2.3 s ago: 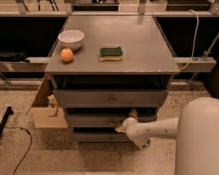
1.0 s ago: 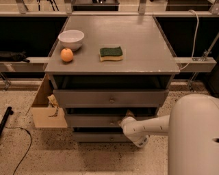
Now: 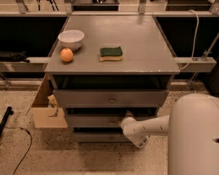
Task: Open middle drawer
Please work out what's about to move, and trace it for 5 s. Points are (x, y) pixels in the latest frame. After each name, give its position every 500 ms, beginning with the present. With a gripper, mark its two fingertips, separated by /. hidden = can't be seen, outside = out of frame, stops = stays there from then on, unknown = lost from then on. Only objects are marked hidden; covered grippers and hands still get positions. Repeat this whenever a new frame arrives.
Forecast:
robot gripper: (128, 111)/(119, 123) (130, 116)/(123, 125) (133, 122)/(128, 127) (133, 122)/(127, 128) (133, 121)/(127, 128) (133, 120)/(128, 126) (133, 118)/(128, 122) (132, 118)/(128, 122) (132, 116)/(128, 120) (131, 114)/(127, 118) (128, 112)/(125, 117)

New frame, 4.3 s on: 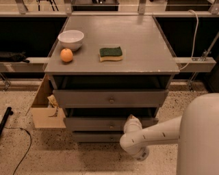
gray drawer with round knob: (112, 121) (112, 121) (112, 121) (112, 121) (112, 121) (112, 121) (112, 123) (111, 126) (111, 131) stops
robot gripper: (131, 115)/(128, 119) (129, 113)/(126, 117) (127, 111)/(124, 115) (126, 109)/(123, 114) (126, 109)/(123, 114) (128, 109)/(123, 116) (133, 108)/(123, 123) (138, 109)/(124, 130) (143, 112)/(127, 135) (140, 116)/(129, 133) (136, 122)/(132, 128)

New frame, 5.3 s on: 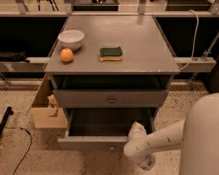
robot gripper: (135, 122)/(132, 127) (135, 122)/(132, 127) (134, 122)/(131, 127) (134, 121)/(131, 126) (134, 121)/(131, 126) (137, 117)/(129, 128) (137, 115)/(129, 129) (139, 114)/(128, 130) (140, 112)/(127, 132) (137, 117)/(130, 128) (135, 118)/(130, 125)

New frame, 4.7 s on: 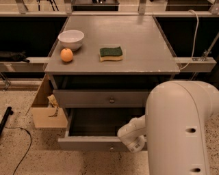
robot gripper: (136, 118)/(131, 126) (135, 118)/(130, 125) (135, 118)/(130, 124) (137, 119)/(133, 125) (142, 121)/(139, 126) (142, 122)/(138, 127) (142, 125)/(138, 130) (143, 129)/(139, 134) (142, 127)/(138, 133) (142, 121)/(138, 126) (143, 118)/(140, 123)

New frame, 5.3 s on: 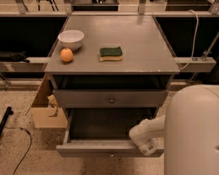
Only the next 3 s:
robot gripper: (146, 119)/(143, 125) (155, 124)/(151, 130) (162, 128)/(159, 134) (171, 128)/(166, 137) (185, 128)/(179, 141) stops

